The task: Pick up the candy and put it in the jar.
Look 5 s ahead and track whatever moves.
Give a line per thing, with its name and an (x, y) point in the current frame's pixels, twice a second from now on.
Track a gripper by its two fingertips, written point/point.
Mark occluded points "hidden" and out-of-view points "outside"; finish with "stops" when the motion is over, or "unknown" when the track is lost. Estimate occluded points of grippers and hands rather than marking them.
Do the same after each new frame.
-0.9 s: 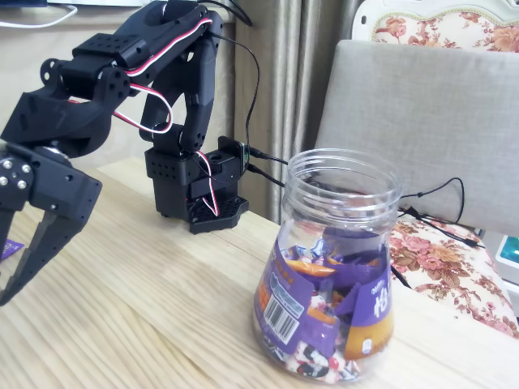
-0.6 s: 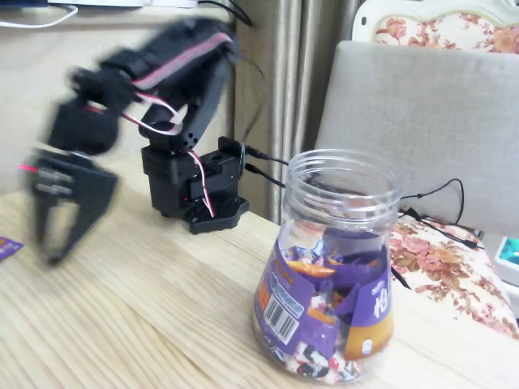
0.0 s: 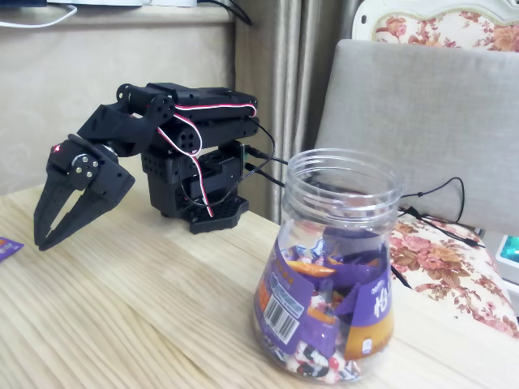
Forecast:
black robot gripper: (37, 244)/(42, 250) (38, 244)/(42, 249) (39, 243)/(43, 249) (45, 245)/(51, 253) (0, 178)/(24, 199) (0, 128)/(0, 155) (0, 172)/(0, 193) (0, 221)/(18, 237) (0, 242)/(20, 256) (0, 252)/(5, 266) (0, 265)/(3, 276)

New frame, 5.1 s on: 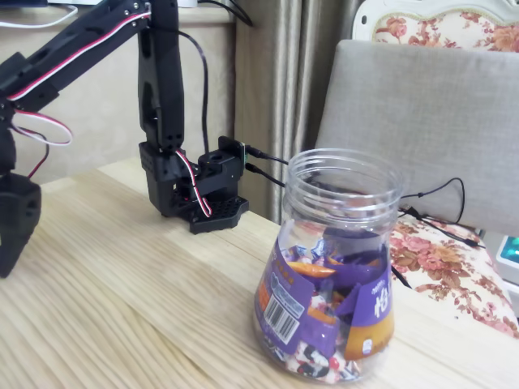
purple and orange wrapped candy: hidden hidden (17, 167) (140, 90) (265, 92) (319, 111) (358, 117) (360, 178) (324, 285) stops
black robot gripper: (0, 267)/(2, 277) (0, 241)/(0, 250) (14, 187)/(16, 195) (128, 116)/(137, 124) (271, 121)/(267, 119) (327, 141)/(321, 135) (368, 139)/(359, 133) (384, 141)/(368, 143) (356, 141)/(343, 144) (183, 131)/(185, 137) (25, 169)/(33, 176)

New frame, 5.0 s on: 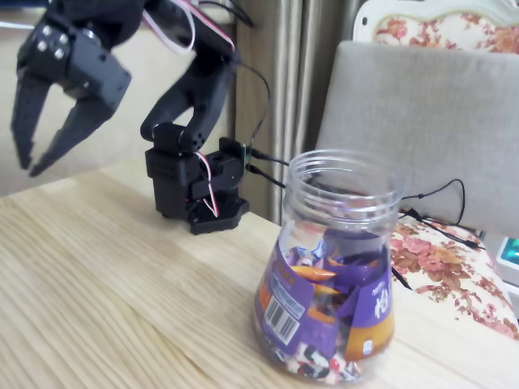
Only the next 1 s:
black robot gripper: (25, 169)/(33, 176) (0, 157)/(0, 166) (28, 240)/(32, 246)

